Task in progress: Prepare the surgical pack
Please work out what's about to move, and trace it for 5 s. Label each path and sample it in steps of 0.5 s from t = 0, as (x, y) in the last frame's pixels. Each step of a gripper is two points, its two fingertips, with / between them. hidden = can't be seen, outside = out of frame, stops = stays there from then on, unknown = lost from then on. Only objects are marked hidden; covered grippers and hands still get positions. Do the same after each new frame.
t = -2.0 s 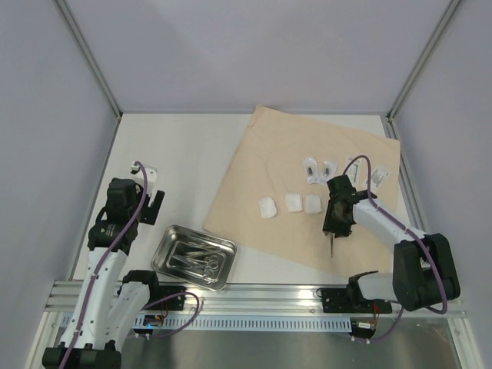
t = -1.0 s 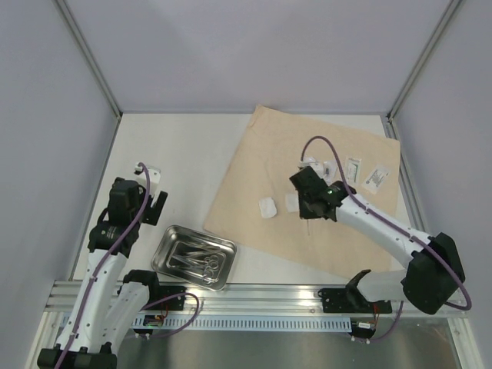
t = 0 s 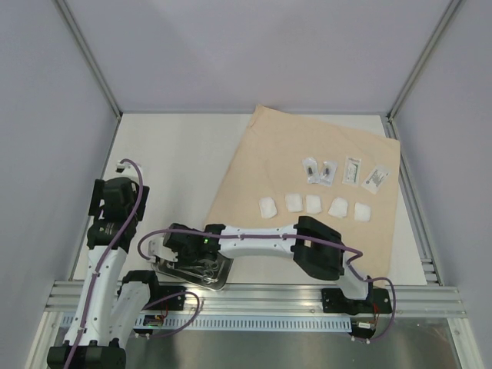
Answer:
white gauze pad: (362, 212) (362, 212) (362, 212) (362, 212) hidden (362, 212) (362, 212) (362, 212) (362, 210) (361, 202) (340, 201)
robot's left gripper: (98, 202)/(129, 206) (99, 202)/(129, 206) (100, 202)/(130, 206) (101, 202)/(131, 206) (109, 202)/(139, 207) (124, 197)/(152, 206) (131, 199)/(157, 209) (136, 199)/(162, 210) (167, 187)/(185, 202) (188, 190)/(202, 207) (186, 188)/(201, 205)
robot's right gripper: (193, 257)/(193, 257) (195, 254)/(195, 254) (195, 246)/(195, 246) (195, 248)/(196, 244) (228, 204)/(233, 198) (326, 174)/(336, 178) (370, 197)/(377, 204) (367, 212)/(371, 216) (366, 213)/(366, 213) (368, 198)/(368, 198) (345, 200)/(345, 200)

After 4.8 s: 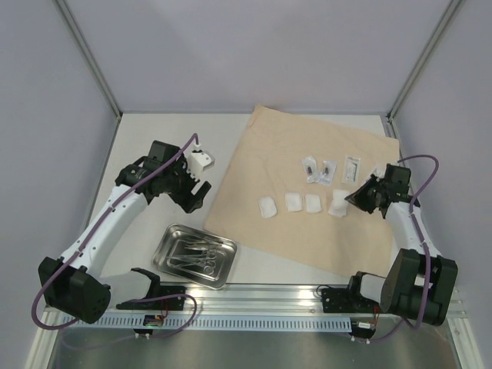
white gauze pad: (341, 199) (339, 204) (338, 205) (338, 205) (331, 194) (276, 197) (204, 220) (179, 236) (180, 243) stops
white gauze pad: (338, 207) (338, 207) (338, 207) (337, 206) (332, 196) (276, 199) (204, 221) (179, 237) (180, 244) stops
robot's left gripper: (187, 189)/(202, 206) (185, 188)/(201, 205) (184, 188)/(200, 205) (183, 188)/(199, 206) (178, 187)/(195, 205) (142, 186)/(166, 200) (118, 205)/(145, 213) (109, 207)/(138, 213) stops
robot's right gripper: (347, 198)/(347, 198) (344, 204)/(344, 204) (344, 203)/(352, 211) (341, 205)/(344, 209) (340, 203)/(340, 203) (291, 185)/(291, 185) (200, 217)/(200, 217) (174, 233)/(174, 233) (182, 238)/(182, 238) (184, 234)/(184, 234) (182, 235)/(184, 232)

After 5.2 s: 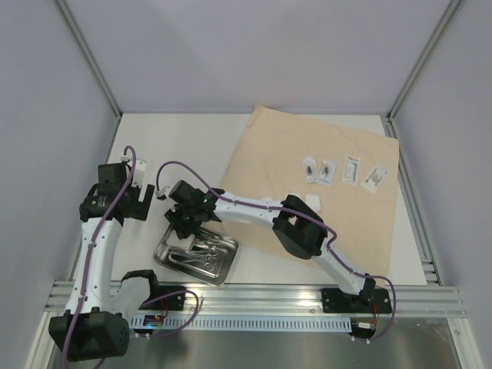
white gauze pad: (268, 208) hidden (268, 208) (268, 208) (268, 208) (268, 208) (268, 208) (268, 208) (266, 206) (267, 203) (289, 201)
robot's left gripper: (111, 205)/(140, 211) (113, 205)/(142, 211) (113, 205)/(142, 211) (113, 205)/(142, 211) (113, 205)/(142, 211) (115, 205)/(144, 212) (123, 206)/(151, 213) stops
robot's right gripper: (180, 235)/(185, 230) (177, 225)/(183, 218) (178, 231)/(178, 231) (185, 233)/(185, 233) (186, 230)/(186, 230) (186, 211)/(188, 210) (257, 181)/(267, 181) (268, 201)/(275, 201) (268, 206)/(272, 207) (270, 197)/(270, 197) (292, 200)/(292, 200)

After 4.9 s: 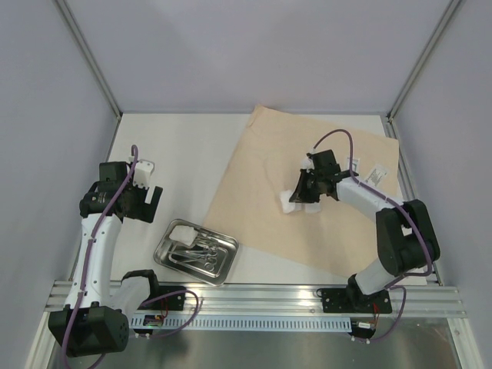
white gauze pad: (288, 201) (291, 201) (292, 201) (291, 202) (290, 201) (223, 208) (179, 250) stops
white gauze pad: (294, 202) (294, 202) (293, 202) (292, 202) (291, 202) (224, 209) (179, 250) stops
robot's right gripper: (291, 200)/(291, 200) (294, 200)/(294, 200) (296, 199)/(304, 201) (294, 201)/(301, 203) (295, 200)/(295, 200) (232, 201)/(232, 201) (180, 245)/(180, 245) (180, 243)/(180, 243) (178, 245)/(183, 240) (181, 224)/(192, 216) (300, 190)/(308, 192)

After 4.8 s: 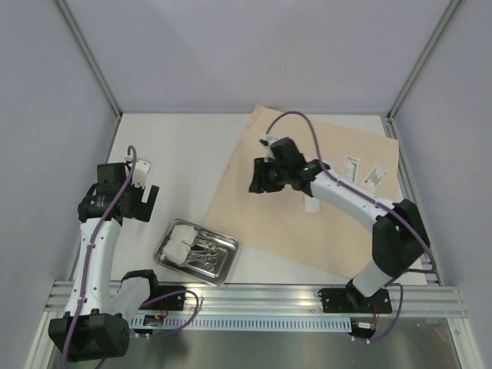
white gauze pad: (313, 204) (313, 204) (312, 203) (301, 201) (223, 209) (189, 226) (185, 234) stops
robot's right gripper: (250, 190)/(259, 189) (320, 202)/(327, 205) (313, 201)/(319, 204) (311, 202)/(311, 202) (218, 197)/(218, 197) (189, 227)/(189, 227) (186, 228)/(186, 228) (187, 231)/(187, 231) (184, 231)/(184, 231) (180, 229)/(182, 227) (179, 229)/(187, 221)

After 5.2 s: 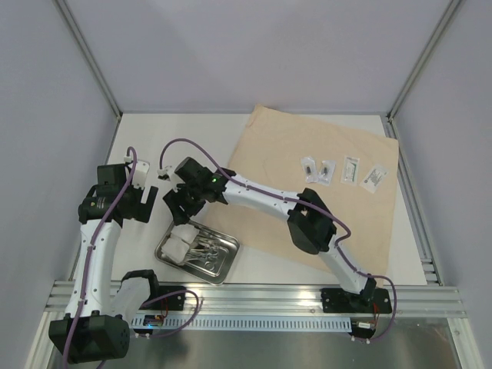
clear packet with dark item: (310, 169) (310, 169) (310, 169) (310, 169) (310, 169) (310, 169) (309, 169) (292, 179) (218, 240) (220, 246) (218, 251)
robot's left gripper: (117, 205)/(145, 213) (117, 205)/(145, 213) (117, 205)/(145, 213) (120, 206)/(148, 214) (127, 197)/(153, 206) (182, 198)/(197, 215) (175, 202)/(190, 220) (155, 202)/(175, 221) (123, 198)/(151, 209) stops
robot's right gripper: (177, 223)/(186, 213) (182, 221)/(182, 221) (186, 230)/(186, 230) (186, 198)/(190, 195) (309, 152)/(320, 153) (308, 163)/(318, 163) (309, 167)/(310, 167) (285, 168)/(286, 168) (216, 238)/(216, 237) (218, 244)/(218, 243) (219, 262)/(218, 261)

